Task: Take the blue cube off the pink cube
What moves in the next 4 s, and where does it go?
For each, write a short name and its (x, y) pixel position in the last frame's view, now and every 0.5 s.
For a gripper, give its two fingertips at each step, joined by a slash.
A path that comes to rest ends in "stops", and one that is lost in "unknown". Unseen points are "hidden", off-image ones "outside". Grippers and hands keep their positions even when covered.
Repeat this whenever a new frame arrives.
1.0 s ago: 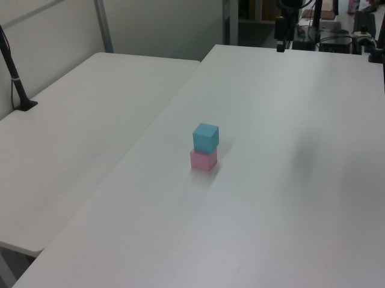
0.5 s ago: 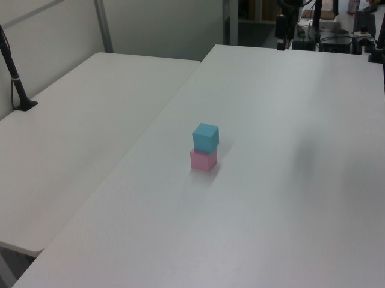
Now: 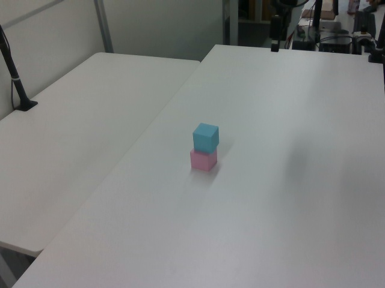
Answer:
blue cube: (206, 138) (206, 138) (206, 138) (206, 138) (205, 129) (210, 93) (228, 72) (241, 80) (247, 86)
gripper: (284, 42)/(277, 53) (241, 70)/(232, 82) (215, 108)/(204, 122) (214, 123)/(202, 138) (208, 127)/(202, 136) (210, 88)/(203, 96) (238, 56)/(234, 64) (247, 72)/(243, 79) (249, 84)/(245, 92)

